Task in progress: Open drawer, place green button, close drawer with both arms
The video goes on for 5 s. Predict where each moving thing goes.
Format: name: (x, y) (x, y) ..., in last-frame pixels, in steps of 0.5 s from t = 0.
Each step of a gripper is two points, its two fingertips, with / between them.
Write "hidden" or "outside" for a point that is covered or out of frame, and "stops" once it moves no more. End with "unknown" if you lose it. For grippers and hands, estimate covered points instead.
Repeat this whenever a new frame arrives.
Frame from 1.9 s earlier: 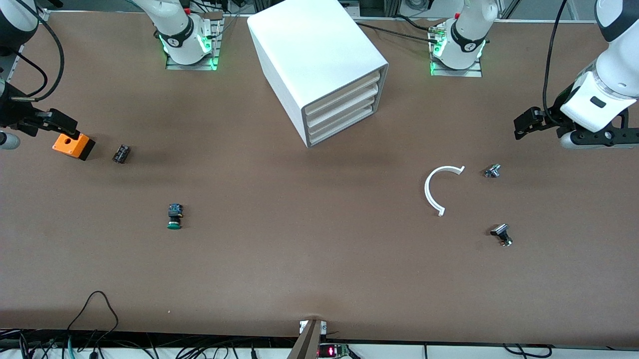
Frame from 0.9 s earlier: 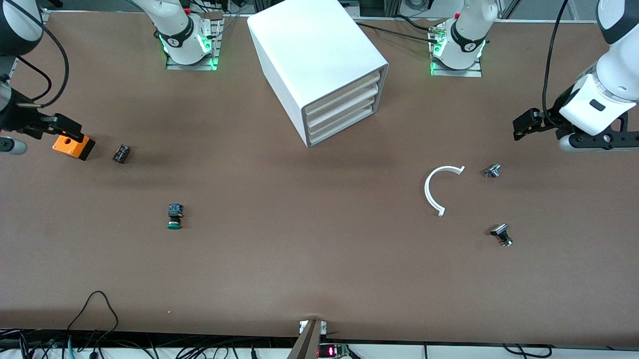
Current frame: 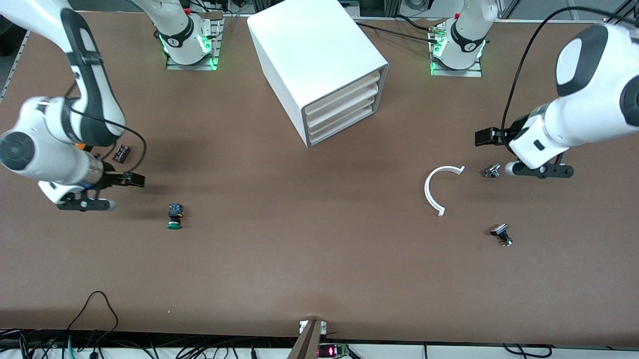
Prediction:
green push button: (175, 216) (175, 216) (175, 216) (174, 217) (168, 220) (161, 224) (200, 219) (246, 208) (292, 190) (315, 169) (338, 148)
white drawer: (329, 107) (329, 107) (329, 107) (329, 107) (329, 107) (329, 107) (340, 121) (351, 133) (355, 139) stops
robot's left gripper: (476, 142)/(509, 144) (427, 150)/(448, 152) (367, 133)/(381, 134) (345, 116)/(359, 119) (344, 112)/(357, 114) (342, 111)/(354, 113) (348, 124)/(354, 125) (372, 157)/(377, 158) (380, 170)/(396, 175) (467, 188)/(490, 197) (524, 150)/(560, 163)
robot's right gripper: (113, 184)/(142, 185) (156, 206)/(181, 207) (160, 211)/(183, 210) (169, 212)/(181, 211) (164, 216)/(176, 214) (154, 218)/(167, 216) (188, 217)/(201, 213) (232, 209)/(245, 203) (285, 192)/(295, 182) (331, 165)/(334, 154) (343, 147)/(341, 136)

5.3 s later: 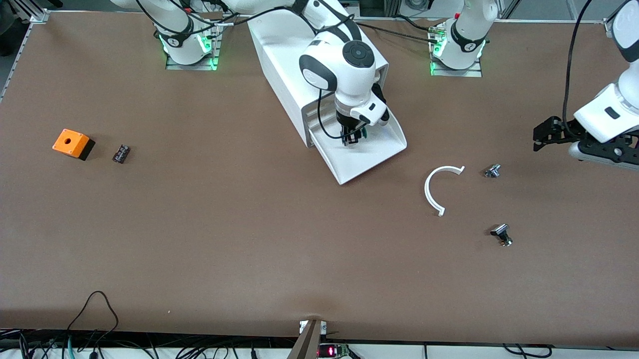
white drawer: (355, 139) (355, 139) (355, 139) (355, 139) (355, 139) (355, 139) (355, 139) (347, 128) (331, 109) stops
robot's left gripper: (536, 148)/(577, 157) (533, 148)/(574, 155) (540, 149)/(581, 154) (522, 155)/(561, 159) (453, 183)/(486, 184) (406, 202)/(432, 198) (375, 188)/(397, 182) (361, 165)/(383, 158) (339, 135)/(362, 129) (342, 138)/(364, 132) (396, 185)/(419, 180)
robot's right gripper: (347, 144)/(344, 134) (350, 155)/(346, 135) (354, 154)/(350, 129) (311, 159)/(331, 133) (252, 176)/(288, 167) (189, 182)/(224, 188) (104, 173)/(137, 188) (25, 154)/(67, 160) (33, 145)/(74, 147) (44, 128)/(82, 132) (44, 128)/(82, 131)

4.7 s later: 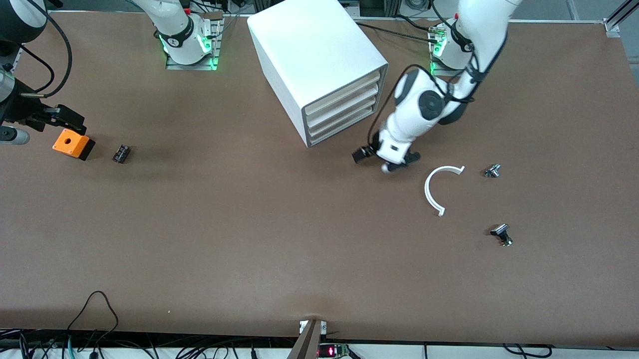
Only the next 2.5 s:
robot's left gripper: (355, 160)/(375, 151) (420, 183)/(444, 181) (488, 155)/(524, 159) (522, 142)/(563, 145) stops

